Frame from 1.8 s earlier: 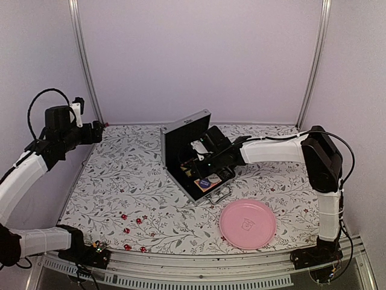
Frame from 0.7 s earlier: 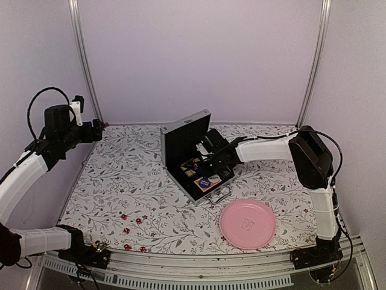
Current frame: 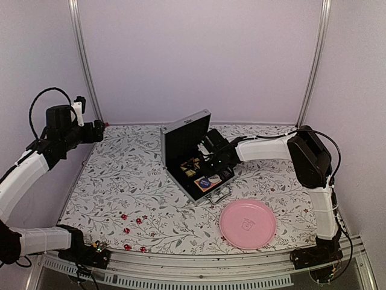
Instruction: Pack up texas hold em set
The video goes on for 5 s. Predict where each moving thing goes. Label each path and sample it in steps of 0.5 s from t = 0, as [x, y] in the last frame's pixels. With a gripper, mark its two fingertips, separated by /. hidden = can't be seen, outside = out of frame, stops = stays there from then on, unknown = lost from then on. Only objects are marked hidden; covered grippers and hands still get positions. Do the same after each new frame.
robot's right gripper: [204, 171]/[207, 170] [201, 168]/[208, 165] [197, 158]/[206, 154] [172, 192]/[182, 186] [143, 241]/[154, 233] [137, 252]/[146, 244] [141, 251]/[149, 244] [141, 249]/[145, 245] [140, 241]/[143, 238] [179, 161]/[183, 160] [199, 161]/[202, 160]

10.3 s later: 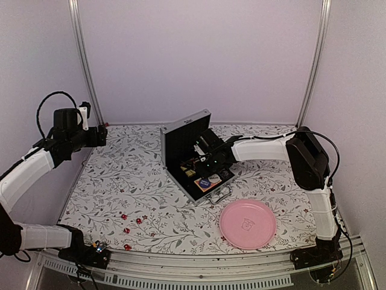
robot's right gripper: [200, 173]/[206, 170] [195, 168]/[203, 164] [197, 166]/[209, 160] [199, 171]/[214, 161] [201, 172]/[217, 160] [199, 172]/[217, 159] [199, 174]/[217, 161] [200, 174]/[217, 161] [203, 172]/[219, 161] [203, 172]/[219, 161] [199, 166]/[217, 155]

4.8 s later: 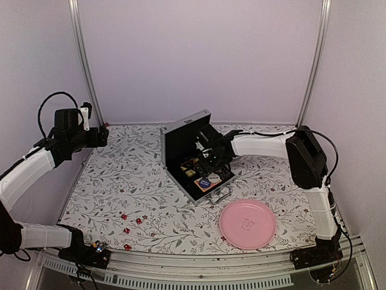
robot's right gripper: [201, 172]/[219, 159] [196, 150]/[215, 141] [164, 189]/[183, 179] [139, 222]/[158, 213] [139, 230]/[153, 222] [136, 226]/[146, 219] [138, 220]/[146, 215] [137, 218]/[146, 213] [136, 218]/[143, 213] [136, 218]/[141, 215] [148, 219]/[151, 216]

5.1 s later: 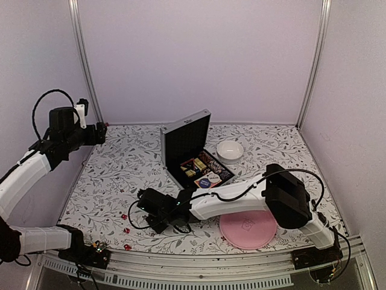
robot's right gripper: [155, 217]/[158, 215] [175, 203]/[180, 199] [174, 207]/[182, 200] [179, 206]/[184, 202] [176, 203]/[181, 199] [178, 204]/[182, 200] [179, 203]/[182, 201] [187, 172]/[189, 171] [201, 164]/[203, 163] [200, 171]/[203, 169] [199, 171]/[202, 169]

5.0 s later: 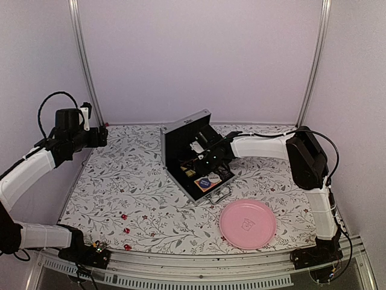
robot's right gripper: [199, 171]/[202, 169] [200, 171]/[202, 170] [199, 172]/[204, 169] [197, 171]/[203, 167] [196, 171]/[202, 167] [198, 171]/[201, 169] [197, 174]/[203, 170] [195, 177]/[203, 171] [200, 175]/[209, 168] stops

